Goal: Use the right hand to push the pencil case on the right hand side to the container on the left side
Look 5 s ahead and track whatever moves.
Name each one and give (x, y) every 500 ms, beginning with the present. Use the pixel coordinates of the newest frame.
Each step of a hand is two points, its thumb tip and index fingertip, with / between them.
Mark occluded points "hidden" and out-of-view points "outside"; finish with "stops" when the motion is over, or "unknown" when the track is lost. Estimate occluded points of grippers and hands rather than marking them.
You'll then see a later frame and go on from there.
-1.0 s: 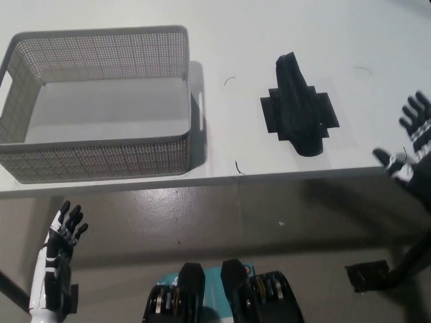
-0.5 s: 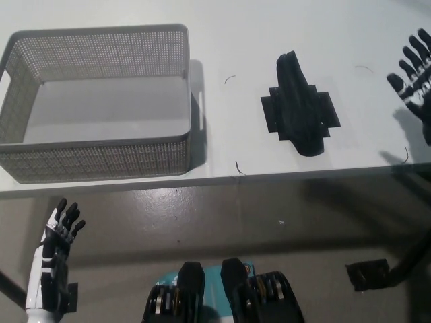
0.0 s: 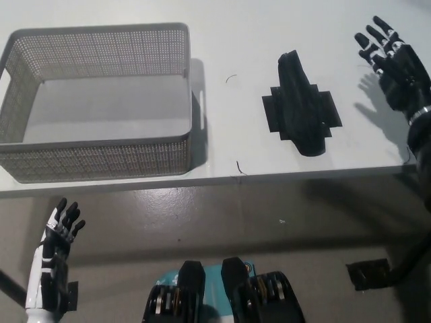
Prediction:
black pencil case: (300, 105) (300, 105) (300, 105) (295, 108) (281, 112) (254, 118) (227, 124) (209, 126) (206, 126) (212, 125) (229, 128)
left robot hand: (50, 234)/(64, 200) (51, 234)/(66, 199) (48, 237)/(65, 197) (44, 231)/(63, 189) (38, 228)/(59, 184) (36, 226)/(59, 180) (36, 225)/(59, 179) (35, 225)/(59, 177) (33, 224)/(57, 174) (31, 224)/(56, 172) (31, 222)/(57, 171)
right robot hand: (362, 53)/(358, 36) (333, 50)/(325, 26) (308, 71)/(300, 43) (304, 95)/(293, 71) (289, 98)/(279, 75) (264, 104)/(255, 81) (236, 111)/(227, 88) (215, 116)/(203, 91) (207, 117)/(194, 93) (221, 108)/(212, 92) (254, 65)/(246, 46)

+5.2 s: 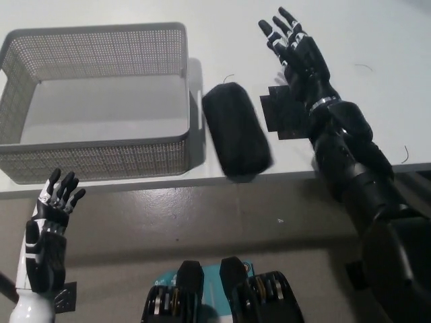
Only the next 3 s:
black pencil case: (237, 130) (248, 130) stops
left robot hand: (32, 221)/(57, 170) (32, 221)/(57, 170) (32, 219)/(58, 168) (25, 214)/(50, 162) (19, 215)/(43, 162) (23, 232)/(48, 182) (28, 249)/(53, 201)
right robot hand: (269, 44)/(261, 23) (300, 44)/(309, 33) (357, 133)/(364, 110) (380, 195)/(389, 153) (364, 238)/(374, 189) (342, 253)/(355, 207) (343, 258)/(357, 213)

